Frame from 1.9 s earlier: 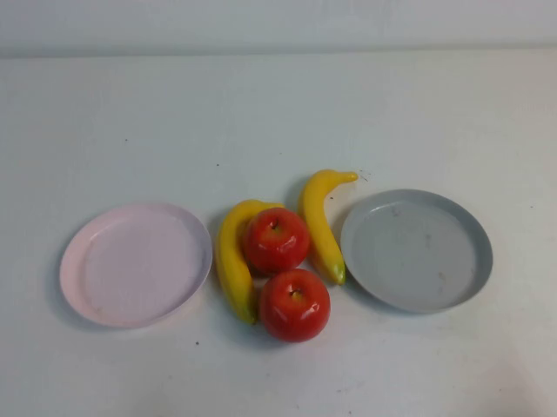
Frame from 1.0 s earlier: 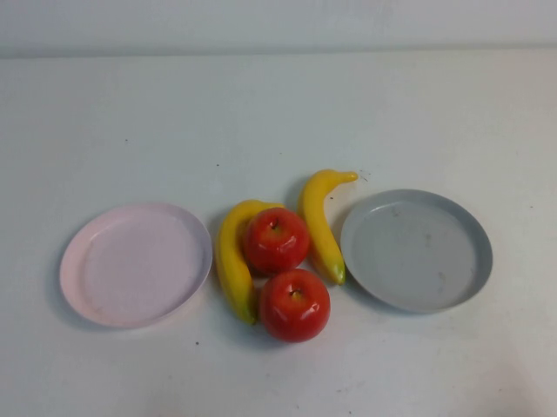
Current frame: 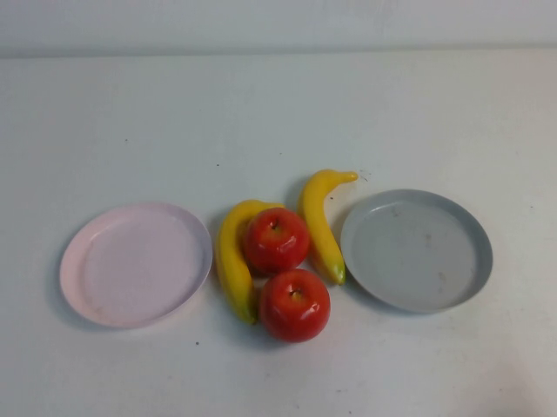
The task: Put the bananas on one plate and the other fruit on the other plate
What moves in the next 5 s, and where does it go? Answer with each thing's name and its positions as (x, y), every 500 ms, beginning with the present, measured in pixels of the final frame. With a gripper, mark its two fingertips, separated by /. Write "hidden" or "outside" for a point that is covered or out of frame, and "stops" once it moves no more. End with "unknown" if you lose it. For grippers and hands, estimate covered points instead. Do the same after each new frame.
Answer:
red apple: (294, 305) (294, 305) (294, 305) (294, 305) (294, 305) (294, 304) (294, 302) (223, 271) (151, 240) (123, 245) (119, 249)
robot's left gripper: outside (97, 285)/(97, 285) (255, 265)/(259, 269) (276, 268)/(311, 315) (279, 252)/(317, 294) (285, 269)/(322, 309) (289, 273)/(322, 307) (287, 241)/(325, 275) (134, 199)/(177, 209) (109, 214)/(156, 228) (119, 183)/(169, 202)

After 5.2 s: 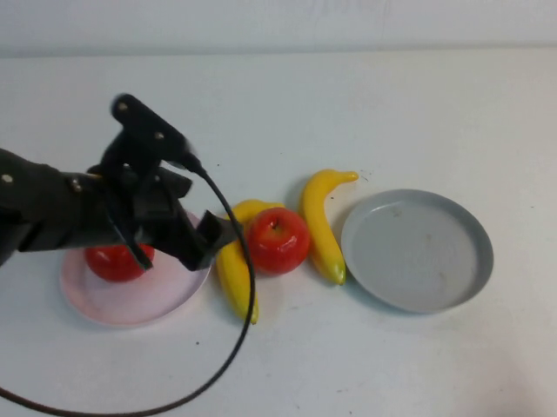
red apple: (119, 249) (119, 249) (120, 249) (121, 249) (121, 249) (112, 243) (96, 240) (91, 249) stops
red apple: (276, 241) (276, 241) (277, 239) (278, 228) (260, 219) (213, 242) (179, 267) (168, 271) (153, 274) (130, 291) (125, 294)
robot's left gripper: (190, 189)/(231, 226) (273, 189)/(306, 232) (274, 203)/(305, 244) (277, 209)/(303, 242) (265, 152)/(303, 180) (186, 219)/(227, 238) (169, 236)/(210, 255) (157, 217)/(202, 234) (139, 215)/(192, 237) (141, 200)/(145, 200) (82, 238)/(83, 238)

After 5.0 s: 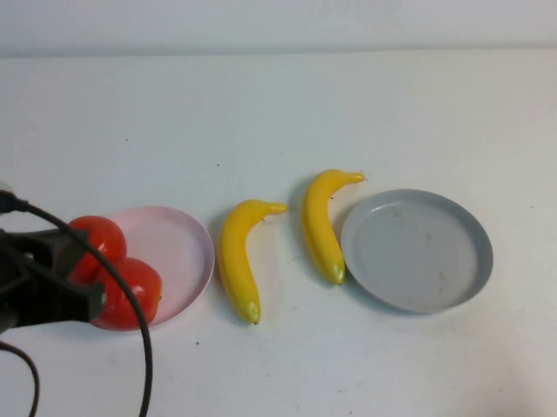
robot's left gripper: (82, 238)/(83, 238) (77, 251)/(77, 251) outside outside outside stops
robot's right gripper: outside outside outside outside outside outside outside outside (429, 223)/(430, 223) (319, 166)/(319, 166) (366, 134)/(368, 134)

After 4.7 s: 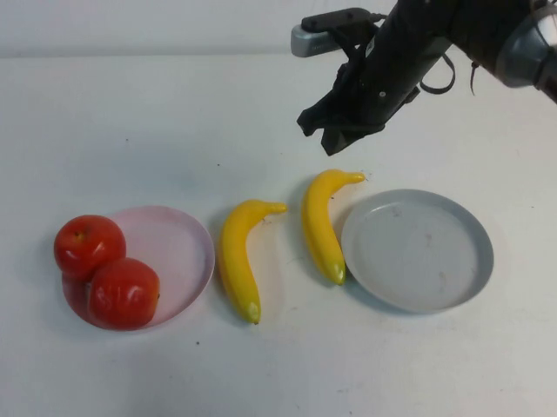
yellow banana: (324, 221) (324, 221) (324, 221) (323, 220) (321, 220) (316, 203) (317, 149) (405, 172) (457, 224) (445, 243) (440, 246)
robot's right gripper: (330, 147)/(330, 147) (382, 116)/(387, 115) (325, 207)/(358, 199) (297, 217)/(328, 207) (296, 226)/(327, 218) (296, 220)/(318, 215) (281, 158)/(305, 153) (407, 156)/(434, 152) (438, 242)/(465, 239) (416, 248)/(466, 244) (276, 220)/(315, 215)

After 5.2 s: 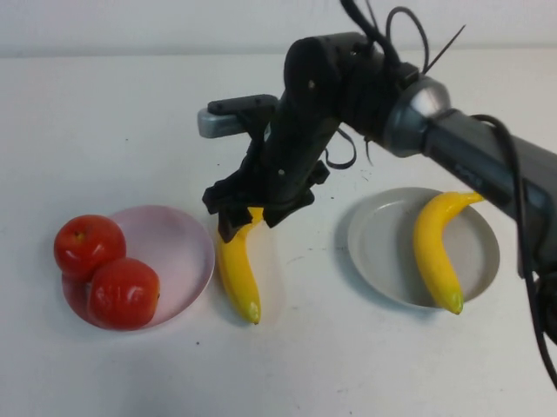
yellow banana: (241, 255) (243, 255) (250, 255) (257, 251) (276, 221) (355, 141) (398, 208) (397, 220) (396, 232) (396, 242) (396, 242)
robot's right gripper: (229, 231)/(267, 220) (211, 270)/(244, 253) (233, 269)/(261, 250) (240, 272)/(269, 256) (244, 250)/(266, 238) (355, 151)/(383, 148) (372, 230)/(398, 226) (363, 244)/(405, 239) (368, 217)/(389, 214) (433, 217)/(433, 217) (526, 299)/(526, 299)

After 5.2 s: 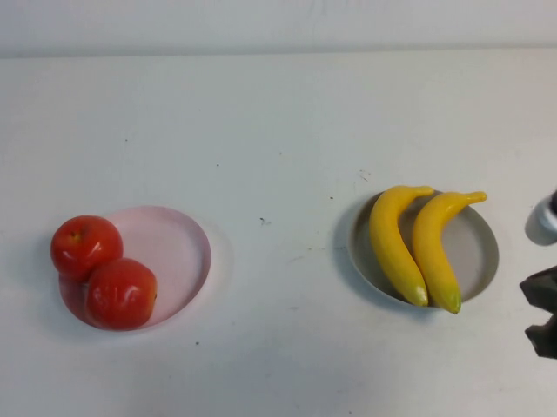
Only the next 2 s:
robot's right gripper: (531, 288)/(531, 288) outside outside outside outside

